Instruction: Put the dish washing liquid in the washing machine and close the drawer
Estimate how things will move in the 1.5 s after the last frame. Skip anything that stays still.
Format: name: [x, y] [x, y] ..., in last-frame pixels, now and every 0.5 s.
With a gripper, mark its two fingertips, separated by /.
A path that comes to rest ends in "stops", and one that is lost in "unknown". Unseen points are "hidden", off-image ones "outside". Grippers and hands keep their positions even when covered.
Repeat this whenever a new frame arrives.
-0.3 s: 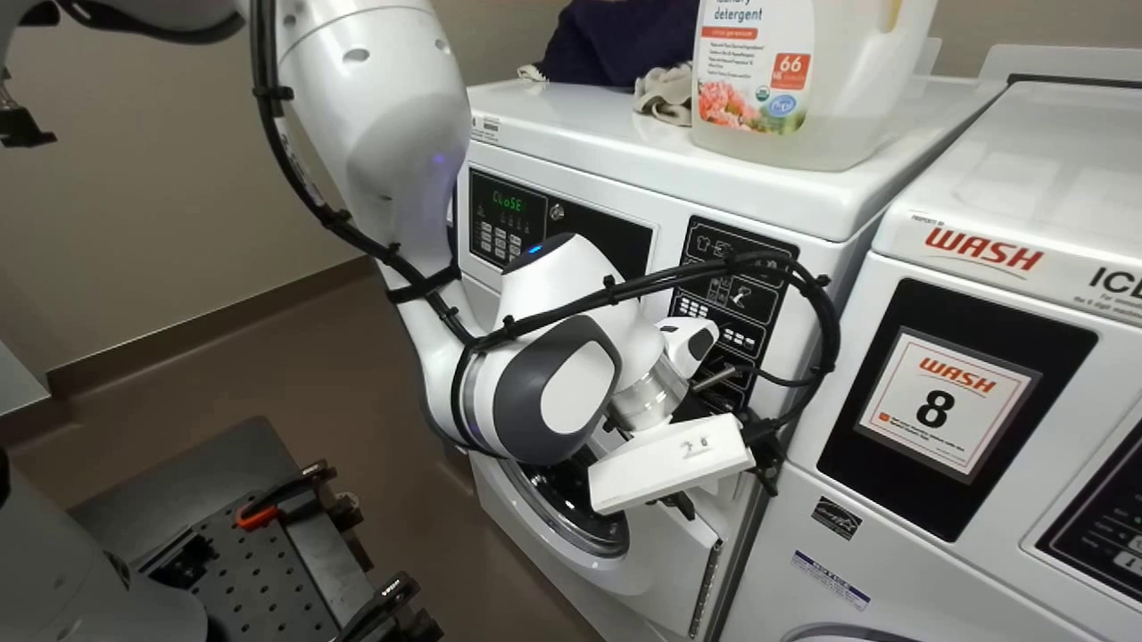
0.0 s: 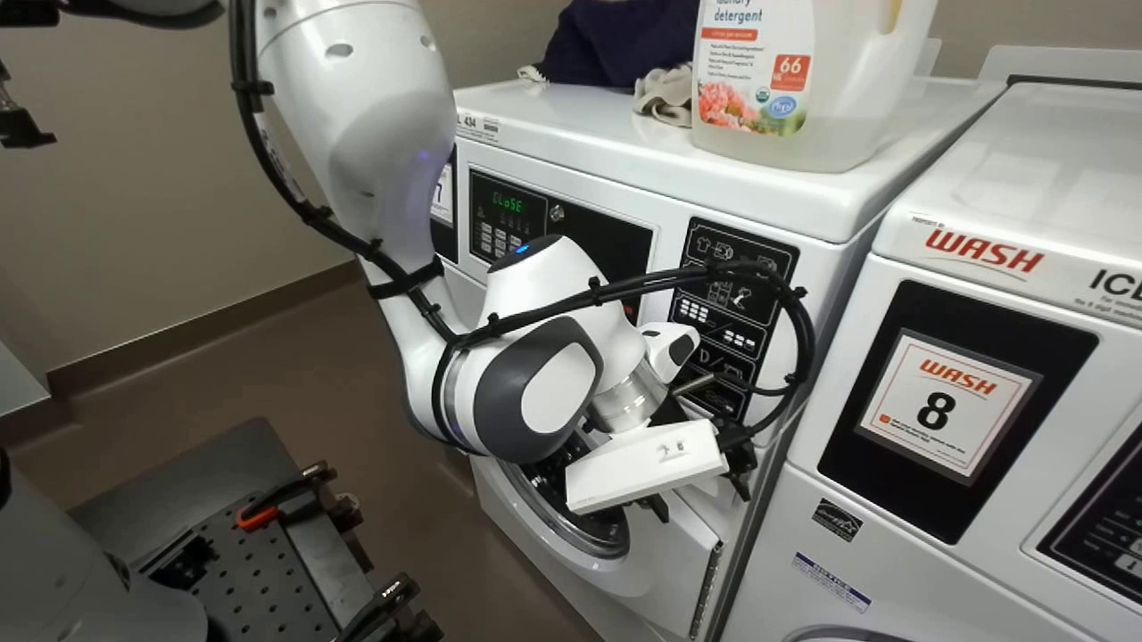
gripper: [744, 494]/[671, 515] [694, 452]/[621, 466] [667, 372]/[587, 381] [604, 264]/[506, 270]

